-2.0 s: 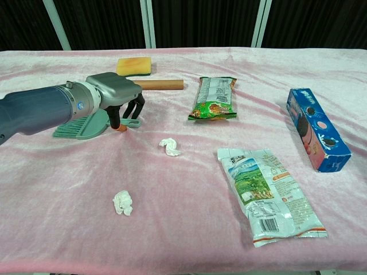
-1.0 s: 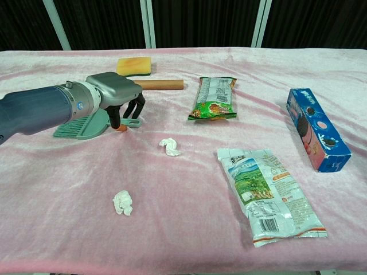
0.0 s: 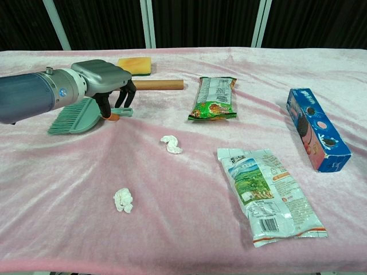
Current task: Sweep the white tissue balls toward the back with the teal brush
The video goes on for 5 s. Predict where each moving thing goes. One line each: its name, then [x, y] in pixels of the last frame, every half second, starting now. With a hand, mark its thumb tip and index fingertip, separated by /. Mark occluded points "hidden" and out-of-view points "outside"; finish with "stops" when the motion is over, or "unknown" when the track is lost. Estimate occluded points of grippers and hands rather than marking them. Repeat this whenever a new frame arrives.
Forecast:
teal hand brush: [81, 116] [83, 113] [88, 108] [106, 109] [124, 102] [129, 133] [161, 163] [149, 206] [131, 197] [155, 174] [151, 162]
five-fingered robot hand: [118, 117]/[126, 107] [115, 110]/[124, 99] [100, 95]/[108, 81] [99, 87]/[106, 73] [91, 68]/[99, 50] [95, 95]/[104, 77] [131, 119]/[146, 99] [125, 164]/[143, 146] [111, 152]/[127, 137] [131, 125]/[143, 113] [118, 114]/[127, 104]

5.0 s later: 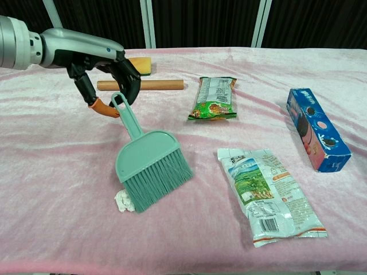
teal hand brush: [151, 162] [135, 116] [135, 94] [139, 111] [136, 156] [133, 187] [131, 186] [142, 170] [139, 168] [125, 169] [115, 154]
white tissue ball: hidden [161, 125] [154, 107] hidden [154, 105] stops
white tissue ball: [124, 201] [127, 181] [128, 180] [128, 180] hidden hidden hidden hidden hidden hidden hidden
five-fingered robot hand: [118, 114]/[127, 104] [108, 77]/[115, 65] [117, 54]/[124, 41] [124, 65]/[136, 51] [121, 110]/[136, 95] [116, 147]/[131, 134] [108, 139]/[120, 128] [109, 123]/[119, 114] [101, 121]/[112, 114] [86, 122]/[97, 114] [78, 112]/[88, 103]

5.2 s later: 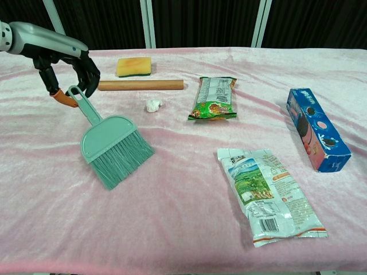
teal hand brush: [114, 144] [96, 89] [113, 52] [100, 58] [49, 73] [11, 89] [11, 106] [25, 106] [41, 106] [51, 109] [63, 119]
white tissue ball: hidden [116, 143] [114, 134] stops
five-fingered robot hand: [77, 105]/[87, 96] [68, 57]/[75, 46] [84, 17]/[90, 8] [66, 20]/[72, 8] [38, 33]/[44, 17] outside [2, 75]/[9, 66] [26, 80]/[33, 70] [54, 86]/[61, 74] [66, 91]/[76, 77] [63, 88]/[85, 62]

